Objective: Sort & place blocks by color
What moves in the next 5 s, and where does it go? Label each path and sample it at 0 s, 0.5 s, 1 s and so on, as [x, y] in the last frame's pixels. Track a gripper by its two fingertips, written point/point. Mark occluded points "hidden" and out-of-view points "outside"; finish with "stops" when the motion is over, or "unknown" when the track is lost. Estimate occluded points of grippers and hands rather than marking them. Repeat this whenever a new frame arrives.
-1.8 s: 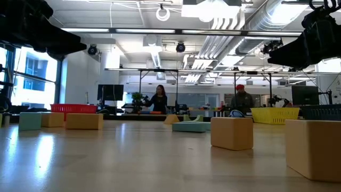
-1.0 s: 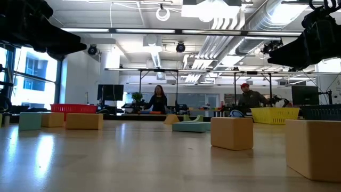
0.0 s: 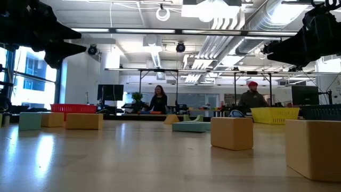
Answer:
robot's left gripper: [87, 50]/[84, 39] [87, 49]/[84, 40] [87, 50]/[83, 40] [88, 50]/[85, 41] [88, 51]/[85, 41] [88, 51]/[85, 42] [88, 51]/[85, 42] [88, 51]/[85, 42] [88, 51]/[85, 42] [87, 53]/[84, 44] [87, 55]/[85, 47]
robot's right gripper: [268, 51]/[267, 57] [268, 24]/[267, 36] [266, 12]/[268, 24] [249, 11]/[256, 21] [234, 38]/[243, 47] [228, 70]/[238, 76] [226, 94]/[238, 97] [223, 111]/[235, 112] [224, 120]/[235, 120] [224, 132]/[235, 130] [226, 131]/[230, 131]

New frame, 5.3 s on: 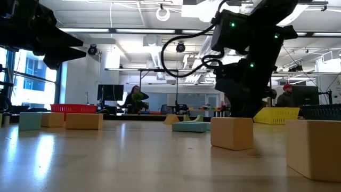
light green block: hidden [240, 101] [252, 75] [264, 79] [270, 84] [271, 89] [273, 98] [273, 104] [273, 107] hidden hidden
robot's left gripper: [87, 55]/[85, 47] [87, 57]/[86, 49] [87, 58]/[86, 50] [87, 57]/[86, 50] [87, 57]/[86, 52] [87, 55]/[87, 52] [87, 55]/[87, 52] [87, 55]/[87, 52] [87, 55]/[87, 52] [87, 55]/[87, 52] [90, 32]/[88, 27]
robot's right gripper: [233, 127]/[238, 126] [237, 98]/[242, 97] [247, 79]/[252, 78] [261, 84]/[266, 82] [265, 88]/[271, 87] [266, 92]/[272, 92] [268, 101]/[274, 99] [270, 108]/[276, 107] [269, 110]/[276, 109] [267, 111]/[276, 108] [250, 102]/[259, 101]

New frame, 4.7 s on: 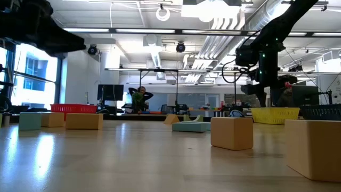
orange block: [52, 119] [52, 119] [52, 119] [52, 119] [52, 119] [52, 119] [53, 119] [55, 119] [60, 117] [81, 102] [98, 88]
robot's left gripper: [87, 44]/[86, 40] [93, 32]/[91, 28] [93, 30]/[86, 27] [80, 55]/[68, 54] [73, 80]/[58, 79] [67, 99]/[50, 100] [67, 111]/[50, 114] [65, 120]/[53, 123] [71, 118]/[65, 120] [89, 100]/[86, 102] [99, 84]/[99, 87]
robot's right gripper: [263, 108]/[273, 105] [242, 98]/[251, 97] [232, 92]/[241, 92] [231, 92]/[239, 91] [231, 92]/[239, 91] [231, 92]/[239, 91] [230, 92]/[239, 91] [231, 93]/[239, 93] [226, 91]/[234, 92] [222, 88]/[229, 89] [205, 78]/[211, 77]

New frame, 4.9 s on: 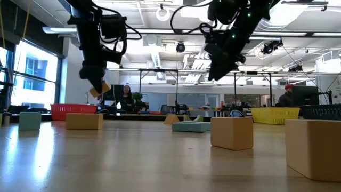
orange block: [100, 89] [92, 86] [95, 86] [94, 89] [92, 92] [90, 95] hidden hidden hidden hidden hidden
robot's left gripper: [102, 86]/[102, 89] [89, 83]/[92, 86] [94, 83]/[98, 85] [96, 85]/[100, 86] [93, 88]/[98, 89] [87, 92]/[91, 95] [86, 91]/[91, 96] [86, 90]/[95, 96] [99, 76]/[109, 77] [118, 63]/[126, 61] [121, 59]/[128, 59]
robot's right gripper: [209, 80]/[215, 80] [203, 76]/[206, 74] [205, 81]/[210, 79] [202, 78]/[208, 76] [204, 79]/[209, 77] [208, 83]/[212, 81] [210, 85]/[215, 83] [209, 85]/[214, 84] [211, 86]/[216, 84] [218, 91]/[225, 90] [217, 90]/[224, 89]

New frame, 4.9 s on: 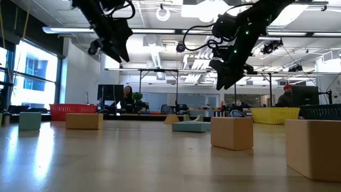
light blue block: [198, 126] [198, 126] [198, 126] [198, 126] [198, 126] [198, 126] [198, 126] [198, 126] [201, 123] [197, 123] [219, 105]
robot's left gripper: [121, 60]/[127, 60] [123, 59]/[129, 59] [121, 63]/[129, 60] [109, 70]/[117, 66] [103, 72]/[109, 71] [98, 74]/[103, 73] [95, 75]/[100, 74] stops
robot's right gripper: [218, 90]/[224, 90] [213, 87]/[220, 87] [208, 85]/[215, 88] [190, 53]/[196, 57] [173, 41]/[180, 45] [182, 73]/[191, 76] [183, 96]/[194, 96] [187, 116]/[199, 114] [191, 129]/[204, 126] [198, 130]/[200, 129] [217, 109]/[219, 108]

